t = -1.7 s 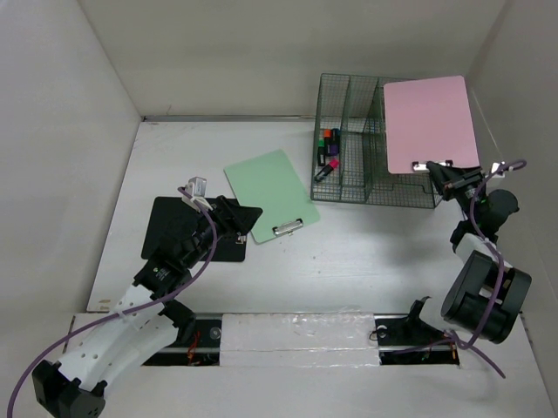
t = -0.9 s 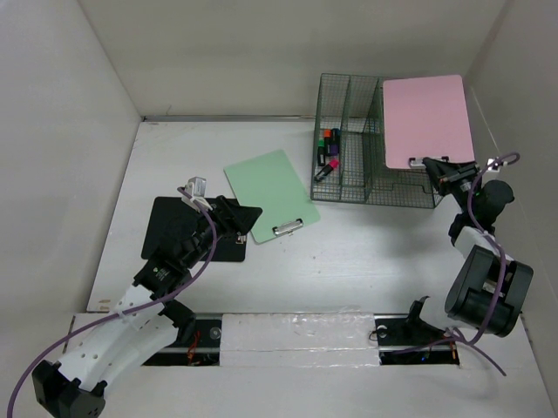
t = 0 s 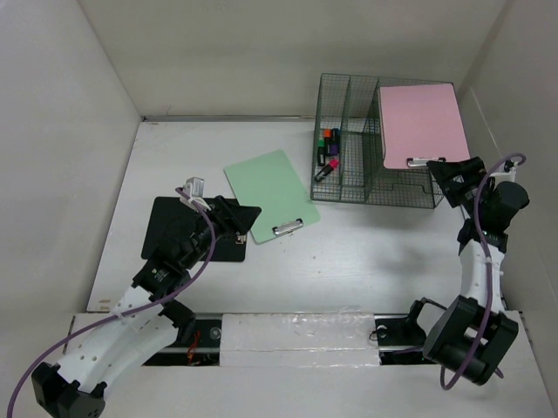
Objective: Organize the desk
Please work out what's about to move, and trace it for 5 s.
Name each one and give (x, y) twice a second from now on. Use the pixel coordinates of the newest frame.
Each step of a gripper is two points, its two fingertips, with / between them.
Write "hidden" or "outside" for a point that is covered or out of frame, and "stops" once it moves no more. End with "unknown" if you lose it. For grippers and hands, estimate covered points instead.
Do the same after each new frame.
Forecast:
green clipboard: (271, 196) (271, 196) (271, 196) (271, 196) (266, 198) (258, 205) (256, 223) (259, 223) (267, 221) (273, 221) (274, 223)
black clipboard: (195, 229) (195, 229) (195, 229) (195, 229) (194, 231) (191, 235) (186, 241) stops
robot's left gripper: (246, 210)/(259, 208) (256, 218)/(270, 215) (266, 228)/(293, 232) (275, 216)/(302, 229) (282, 223)/(300, 234) (295, 225)/(296, 226) (294, 236)/(296, 237) (299, 233)/(300, 234) (301, 228)/(303, 229) (306, 235)/(308, 236) (307, 235)/(308, 236)
robot's right gripper: (430, 162)/(438, 178) (422, 190)/(423, 190) (366, 218)/(377, 219) (353, 223)/(364, 220) (352, 223)/(364, 220) (354, 220)/(367, 218) (353, 218)/(366, 217) (353, 218)/(366, 216) (332, 227)/(349, 225) (309, 230)/(322, 232) (306, 230)/(313, 232)

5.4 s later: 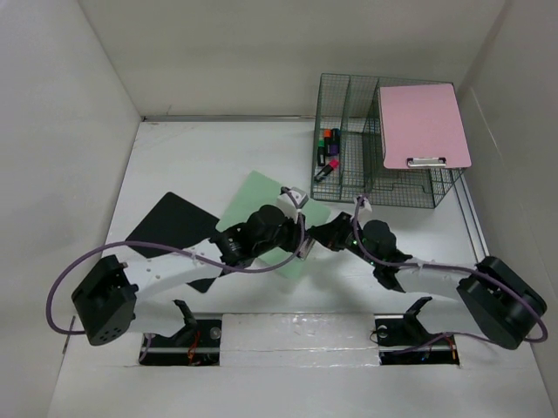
green clipboard: (274, 224) (282, 181) (386, 126) (445, 104) (433, 123) (429, 123) (425, 125) (425, 129) stops
robot's left gripper: (302, 230)/(308, 234) (247, 194)/(275, 205) (227, 197)/(256, 200) (244, 204)/(273, 209) (249, 204)/(278, 210) (249, 204)/(279, 209) (250, 204)/(279, 209) (251, 205)/(281, 210) (255, 205)/(271, 207) (236, 231)/(253, 227) (220, 261)/(238, 251)
robot's right gripper: (308, 229)/(309, 229) (312, 193)/(314, 193) (400, 123)/(401, 124) (458, 139)/(458, 140) (447, 148)/(447, 149) (444, 149)/(445, 150) (439, 149)/(442, 154) (445, 151)/(462, 169) (438, 170)/(438, 170) (352, 190)/(358, 189) (346, 196)/(354, 195)

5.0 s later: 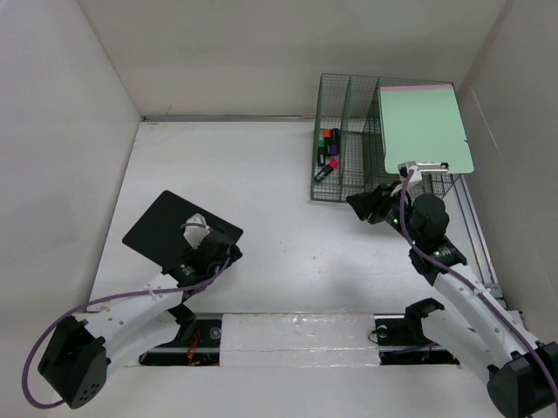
black clipboard: (182, 239) (188, 238) (197, 237) (211, 238) (212, 239) (214, 239) (220, 239) (225, 240) (229, 241) (235, 242) (237, 242)
robot's left gripper: (219, 258)/(236, 247) (219, 253)/(235, 243) (247, 233)/(263, 226) (263, 221)/(282, 219) (247, 238)/(272, 236) (249, 246)/(267, 246) (262, 245)/(271, 246) (270, 245)/(273, 245) (271, 244)/(277, 245) (275, 248)/(280, 249) (278, 248)/(283, 249)
robot's right gripper: (346, 196)/(354, 195) (343, 200)/(350, 198) (341, 200)/(348, 199) (339, 201)/(346, 200) (338, 199)/(345, 198) (337, 198)/(345, 197) (338, 196)/(346, 195) (344, 192)/(351, 190) (320, 212)/(336, 208) (288, 235)/(304, 234) (274, 232)/(282, 233)

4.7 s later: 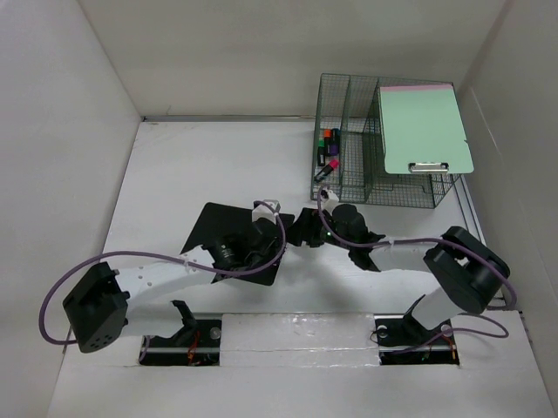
black clipboard: (237, 243) (237, 240) (241, 210) (357, 123) (417, 101) (431, 124) (429, 125) (429, 129) stops
robot's left gripper: (277, 249)/(282, 250) (275, 247)/(280, 248) (238, 214)/(267, 215) (222, 217)/(247, 214) (231, 224)/(258, 221) (235, 225)/(263, 223) (235, 224)/(264, 222) (238, 224)/(267, 223) (241, 225)/(269, 224) (241, 225)/(271, 224) (239, 221)/(268, 218)
robot's right gripper: (279, 234)/(293, 234) (272, 232)/(274, 233) (273, 203)/(275, 203) (372, 116)/(373, 116) (450, 127)/(450, 129) (450, 143)/(450, 145) (448, 146)/(448, 148) (451, 139)/(461, 160) (466, 143)/(485, 169) (463, 137)/(479, 151) (382, 156)/(382, 156)

